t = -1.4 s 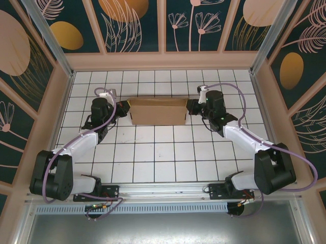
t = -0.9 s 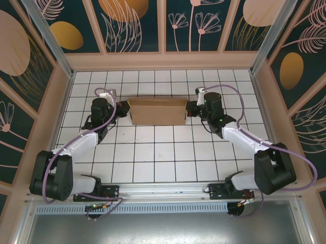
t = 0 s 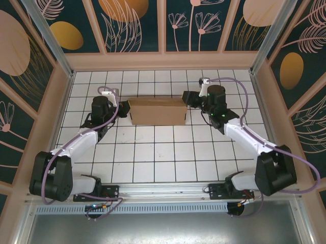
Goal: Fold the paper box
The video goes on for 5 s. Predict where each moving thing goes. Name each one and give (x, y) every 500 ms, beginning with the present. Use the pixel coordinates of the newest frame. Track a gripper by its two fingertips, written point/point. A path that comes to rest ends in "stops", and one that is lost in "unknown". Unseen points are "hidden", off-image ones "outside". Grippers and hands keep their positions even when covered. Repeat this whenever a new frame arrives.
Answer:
brown cardboard box: (158, 111) (158, 112) (158, 113) (158, 114) (157, 114) (157, 115) (157, 114) (159, 100) (160, 96) (161, 102) (162, 107)
robot's left gripper: (127, 103)/(128, 103) (124, 108)/(132, 107) (124, 104)/(132, 101) (125, 109)/(131, 105) (125, 110)/(130, 107) (122, 105)/(129, 100) (126, 112)/(130, 109) (129, 99)/(131, 97) (133, 92)/(135, 90) (132, 103)/(134, 102) (130, 115)/(136, 111)
robot's right gripper: (184, 93)/(191, 93) (185, 98)/(191, 99) (185, 98)/(192, 99) (185, 101)/(192, 102) (184, 101)/(191, 102) (187, 96)/(195, 97) (183, 103)/(189, 104) (184, 93)/(188, 94) (186, 91)/(190, 91) (185, 102)/(190, 102) (188, 112)/(195, 114)

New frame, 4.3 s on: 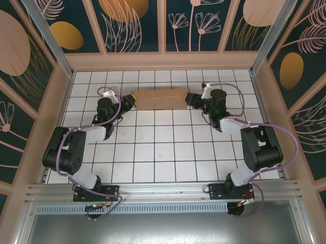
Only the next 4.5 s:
brown cardboard box: (160, 100) (162, 105) (163, 110) (164, 109) (164, 107) stops
robot's left gripper: (133, 98)/(134, 96) (132, 115)/(137, 111) (134, 106)/(139, 103) (137, 108)/(140, 106) (132, 106)/(143, 99) (100, 95)/(118, 92) (87, 119)/(106, 116) (89, 113)/(107, 110) stops
robot's right gripper: (186, 95)/(190, 96) (185, 112)/(192, 113) (186, 109)/(192, 112) (185, 103)/(189, 105) (184, 102)/(194, 108) (202, 91)/(218, 93) (215, 115)/(233, 117) (221, 107)/(239, 109) (219, 110)/(236, 112) (221, 109)/(239, 113)

